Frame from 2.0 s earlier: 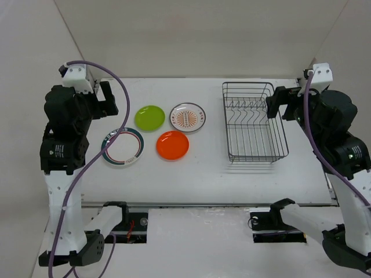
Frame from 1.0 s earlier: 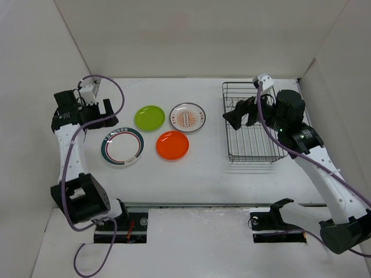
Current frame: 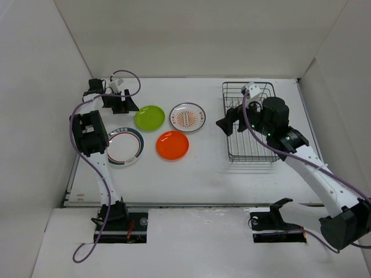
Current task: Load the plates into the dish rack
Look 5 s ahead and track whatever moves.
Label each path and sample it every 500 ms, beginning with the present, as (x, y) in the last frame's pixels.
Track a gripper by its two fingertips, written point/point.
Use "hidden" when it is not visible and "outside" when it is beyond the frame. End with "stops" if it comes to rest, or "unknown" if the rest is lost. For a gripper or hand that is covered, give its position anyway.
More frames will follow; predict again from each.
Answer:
green plate: (150, 118) (150, 118) (150, 118) (156, 102) (170, 106) (183, 105) (213, 101) (243, 102) (239, 108) (235, 108) (235, 108)
robot's left gripper: (130, 111)/(139, 110) (137, 114)/(141, 114) (139, 116)/(139, 115) (140, 94)/(141, 94) (161, 96)/(162, 96) (163, 96)/(166, 98) (167, 98)/(181, 104) (162, 104)/(178, 109) (161, 108)/(178, 115) (159, 115)/(174, 122) (161, 133)/(171, 139)
robot's right gripper: (216, 122)/(232, 112) (216, 121)/(232, 112) (216, 121)/(232, 112) (203, 115)/(218, 108) (185, 105)/(197, 98) (188, 106)/(188, 106) (244, 91)/(245, 91) (254, 101)/(255, 101) (249, 105)/(250, 105) (238, 98)/(257, 98) (240, 89)/(263, 90)

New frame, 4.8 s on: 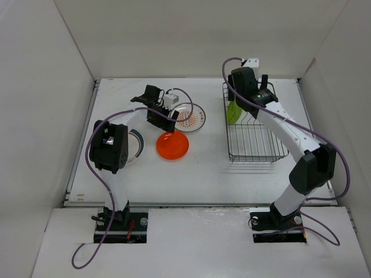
orange plate: (172, 145) (177, 148) (176, 147) (178, 130) (181, 125) (224, 106) (267, 88) (256, 96) (251, 98) (246, 104) (242, 109)
robot's left gripper: (161, 125)/(173, 132) (165, 137)/(168, 140) (166, 139)/(166, 139) (167, 118)/(168, 119) (169, 111)/(170, 111) (162, 103)/(175, 112) (158, 101)/(175, 110) (157, 102)/(174, 110) (157, 102)/(174, 110) (157, 104)/(174, 112) (159, 113)/(174, 118)
robot's right gripper: (238, 93)/(260, 93) (237, 92)/(260, 92) (235, 93)/(257, 93) (210, 109)/(225, 101) (191, 124)/(198, 113) (197, 114)/(198, 114) (277, 93)/(279, 93) (265, 102)/(266, 102) (260, 102)/(261, 102) (251, 106)/(257, 106) (250, 95)/(271, 99)

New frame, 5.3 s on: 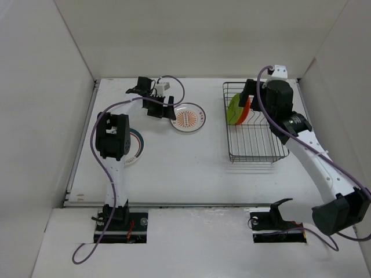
white plate with orange sunburst: (187, 117) (187, 117) (183, 122) (179, 118) (176, 117) (175, 121) (175, 123) (198, 108) (269, 89) (266, 98) (261, 105)
robot's left gripper: (163, 117)/(176, 119) (171, 117)/(176, 117) (175, 119)/(176, 119) (160, 97)/(160, 97) (162, 103)/(162, 103) (162, 104)/(163, 104) (164, 105)/(164, 105) (160, 101)/(169, 107) (132, 107)/(151, 110) (127, 106)/(147, 110) (119, 112)/(139, 115)
robot's right gripper: (241, 94)/(263, 96) (235, 101)/(255, 101) (227, 106)/(247, 106) (213, 111)/(227, 105) (195, 114)/(206, 105) (200, 102)/(213, 94) (186, 116)/(188, 114) (211, 102)/(212, 102) (283, 87)/(283, 87) (278, 95)/(279, 95) (265, 96)/(281, 97)

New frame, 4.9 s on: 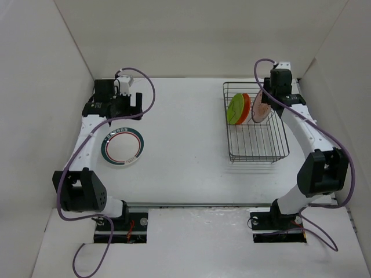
white plate with teal and red rim: (122, 147) (122, 147) (122, 147) (122, 147) (123, 147) (128, 147) (140, 132) (155, 125) (177, 113) (237, 78) (288, 77)
robot's left gripper: (122, 110)/(142, 114) (95, 127)/(118, 127) (80, 148)/(102, 144) (91, 157)/(108, 151) (103, 150)/(110, 148) (111, 149)/(112, 148) (122, 124)/(123, 124) (143, 110)/(143, 111) (148, 109)/(149, 110) (143, 99)/(160, 106) (142, 100)/(161, 107)
robot's right gripper: (268, 97)/(279, 98) (257, 90)/(280, 91) (262, 85)/(285, 87) (259, 82)/(283, 84) (256, 84)/(279, 85) (253, 87)/(275, 87) (224, 96)/(242, 91) (185, 123)/(190, 111) (177, 116)/(177, 116) (272, 67)/(273, 67) (296, 82)/(298, 83)

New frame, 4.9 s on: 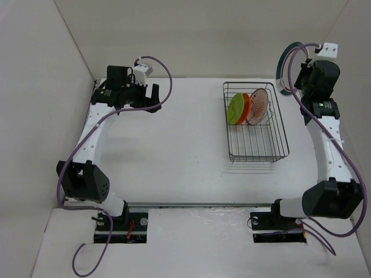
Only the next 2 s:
white plate with teal and red rim: (292, 68) (279, 94) (273, 101) (271, 104) (271, 104)
robot's left gripper: (143, 100)/(161, 106) (142, 102)/(160, 109) (142, 104)/(160, 110) (138, 102)/(157, 108) (105, 81)/(132, 84)
robot's right gripper: (302, 72)/(303, 73) (290, 95)/(291, 95) (283, 97)/(287, 97) (279, 91)/(301, 94) (293, 82)/(322, 86)

